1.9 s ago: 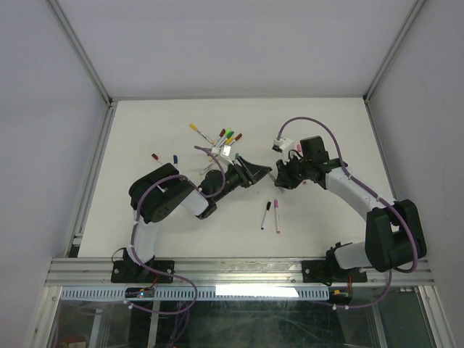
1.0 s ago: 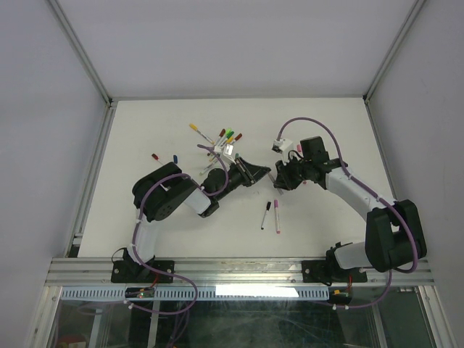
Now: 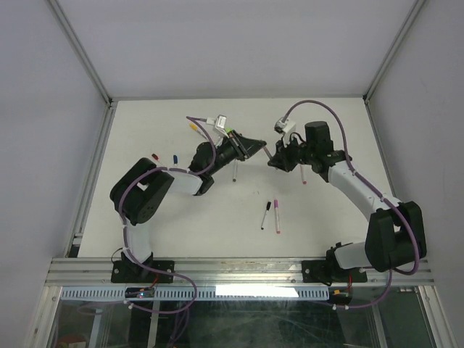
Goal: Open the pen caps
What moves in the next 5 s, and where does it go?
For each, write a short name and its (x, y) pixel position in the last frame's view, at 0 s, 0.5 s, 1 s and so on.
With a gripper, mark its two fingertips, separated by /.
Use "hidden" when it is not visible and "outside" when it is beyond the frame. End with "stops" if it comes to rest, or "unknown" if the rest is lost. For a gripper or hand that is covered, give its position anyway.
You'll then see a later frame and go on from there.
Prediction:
grey pen: (271, 157) (274, 178) (293, 179) (296, 176) stops
pale pink pen cap: (264, 146) (224, 105) hidden (233, 147) (247, 150) (261, 153) (285, 152) (291, 150) (295, 149) stops
robot's left gripper: (262, 140)/(263, 140) (221, 101)/(222, 100) (223, 126)/(224, 126) (230, 142)/(231, 141) (237, 148)/(239, 148) (260, 149)/(262, 148) (285, 150)/(286, 149) (291, 148)/(292, 148) (294, 150)/(297, 149) (293, 149)/(297, 148) (279, 145)/(288, 145)
robot's right gripper: (270, 163)/(270, 163) (275, 184)/(275, 184) (292, 183)/(292, 183) (296, 178)/(299, 178) (295, 178)/(299, 178) (296, 165)/(302, 165) (307, 160)/(316, 159) (306, 159)/(316, 159) (307, 159)/(316, 159) (306, 159)/(315, 159) (299, 164)/(307, 161)

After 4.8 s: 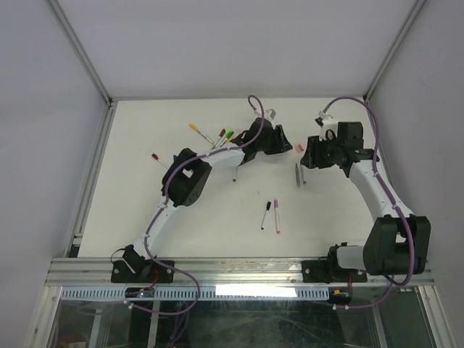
white pen with black end: (265, 216) (265, 216) (265, 216) (265, 216) (265, 216) (265, 216) (265, 216) (262, 215) (252, 209) (252, 194) (260, 185)
black pen cap: (268, 206) (268, 206) (268, 206) (268, 206) (268, 206) hidden hidden hidden hidden (254, 178) (259, 173)
robot's left gripper: (285, 149)/(292, 148) (254, 148)/(264, 152) (225, 176)/(240, 184) (241, 193)/(259, 197) (255, 199)/(266, 203) (264, 202)/(275, 206) (267, 203)/(272, 205) (266, 203)/(269, 204) (254, 198)/(256, 198) (250, 176)/(252, 176) (259, 169)/(261, 170)
robot's right gripper: (302, 161)/(311, 160) (291, 171)/(303, 159) (286, 180)/(296, 165) (289, 181)/(300, 167) (291, 181)/(303, 168) (291, 181)/(304, 168) (291, 181)/(304, 168) (291, 182)/(304, 169) (281, 187)/(291, 175) (267, 192)/(271, 180) (259, 194)/(261, 186)

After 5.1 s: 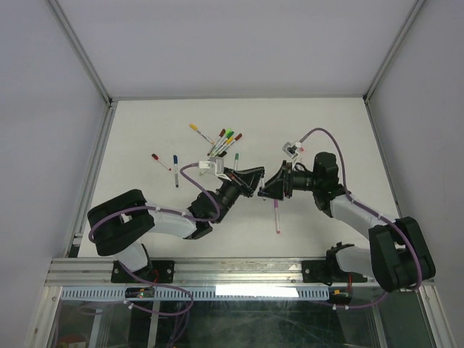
white pen with black end: (262, 183) (263, 181) (263, 182) (263, 184) (264, 184) (264, 185) (266, 184) (268, 181) (265, 174) (272, 178) (283, 178)
robot's left gripper: (261, 168)/(263, 168) (256, 169)/(264, 171) (242, 166)/(254, 171) (262, 172)/(269, 173) (261, 172)/(267, 172) (264, 172)/(265, 172) (265, 171)/(267, 171) (266, 169)/(268, 170) (250, 137)/(252, 137) (224, 124)/(225, 124) (219, 157)/(220, 156)
robot's right gripper: (258, 192)/(259, 189) (258, 188)/(258, 188) (261, 192)/(261, 192) (261, 194)/(261, 194) (261, 194)/(261, 194) (262, 194)/(262, 194) (261, 195)/(262, 190) (261, 188)/(261, 188) (260, 182)/(260, 182) (269, 181)/(269, 181) (288, 181)/(289, 181)

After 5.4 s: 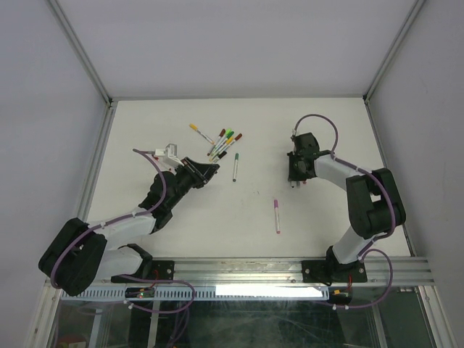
robot's left gripper: (217, 166)/(218, 165) (217, 168)/(218, 168) (222, 170)/(224, 169) (264, 160)/(266, 160) (285, 151)/(288, 151) (286, 152)/(288, 151) (286, 152)/(290, 151) (285, 151)/(292, 151) (271, 141)/(287, 144) (238, 165)/(256, 175) (231, 177)/(245, 183)
robot's right gripper: (290, 179)/(292, 179) (289, 177)/(294, 177) (287, 174)/(294, 174) (292, 163)/(298, 162) (306, 156)/(313, 154) (309, 158)/(316, 156) (309, 158)/(316, 156) (308, 158)/(315, 156) (305, 161)/(312, 158) (303, 160)/(309, 156) (297, 169)/(305, 161)

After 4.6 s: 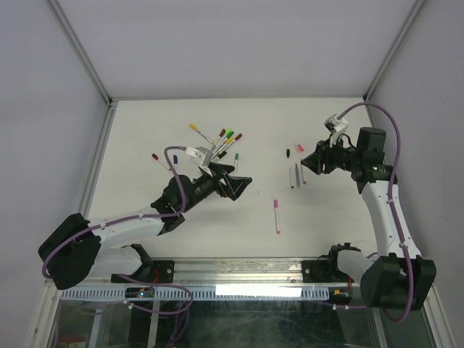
white marker with magenta cap: (277, 216) (277, 216) (277, 216) (277, 216) hidden hidden hidden hidden hidden (254, 202) (250, 202)
robot's left gripper: (234, 167)/(251, 178) (233, 183)/(248, 187) (255, 207)/(279, 211) (258, 218)/(284, 220) (261, 220)/(286, 221) (267, 216)/(281, 217) (269, 215)/(279, 216) (267, 213)/(271, 213) (255, 205)/(260, 205) (247, 202)/(255, 202) (249, 202)/(252, 202)
robot's right gripper: (302, 161)/(308, 157) (296, 170)/(304, 161) stops

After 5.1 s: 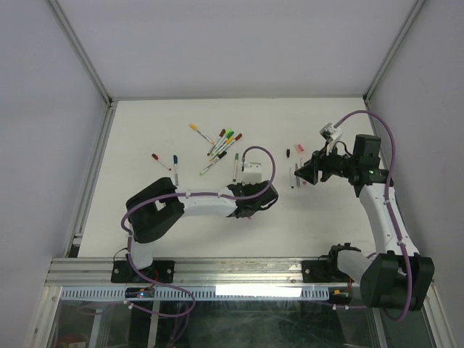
white marker with magenta cap: (249, 202) (248, 202) (248, 201) (248, 199) (250, 196) (257, 194) (259, 191) (260, 188) (260, 178) (263, 179) (263, 180)
robot's left gripper: (250, 201)/(252, 202) (250, 201)/(251, 201) (245, 200)/(247, 200) (248, 197)/(250, 197) (250, 193)/(251, 193) (256, 191)/(257, 191) (258, 190)/(259, 189) (247, 193)/(259, 183) (230, 187)/(242, 187) (229, 185)/(238, 193) (239, 181)/(249, 187)
robot's right gripper: (295, 172)/(303, 165) (278, 183)/(283, 178) (269, 190)/(275, 187) (265, 193)/(271, 192) (257, 198)/(263, 198) (256, 199)/(261, 200) (257, 200)/(259, 201) (261, 197)/(261, 197) (263, 189)/(263, 189) (267, 190)/(267, 190) (266, 191)/(266, 191)

